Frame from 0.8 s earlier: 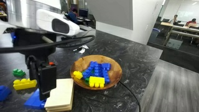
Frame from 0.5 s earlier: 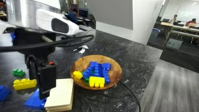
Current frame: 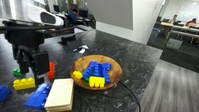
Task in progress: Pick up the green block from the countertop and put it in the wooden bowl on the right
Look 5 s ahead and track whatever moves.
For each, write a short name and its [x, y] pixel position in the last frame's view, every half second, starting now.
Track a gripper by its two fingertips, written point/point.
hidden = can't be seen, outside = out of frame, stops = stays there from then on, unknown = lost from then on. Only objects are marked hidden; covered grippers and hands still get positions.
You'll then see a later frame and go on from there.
gripper: [41, 84]/[26, 74] [38, 79]/[22, 72] [37, 76]/[21, 70] [38, 62]/[19, 61] [40, 57]/[19, 58] [38, 57]/[18, 58] [30, 51]/[11, 55] [32, 50]/[13, 55] [28, 51]/[11, 57] [23, 60]/[6, 65] [20, 60]/[3, 65]

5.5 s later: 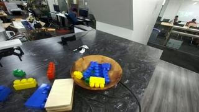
green toy block: [19, 73] [19, 73] [18, 74] [16, 72] [18, 59] [33, 59] [44, 58] [46, 59] [60, 60] [78, 62] [87, 68]
gripper: [20, 60]/[3, 66] [21, 69]/[4, 75] [22, 72]/[8, 76] [21, 73]/[14, 75] [23, 59]/[17, 61] [39, 53]/[35, 56] [49, 57]/[44, 60] [49, 58]/[44, 60] [64, 61]/[60, 62] [82, 63]/[79, 62] [90, 66]/[87, 65]

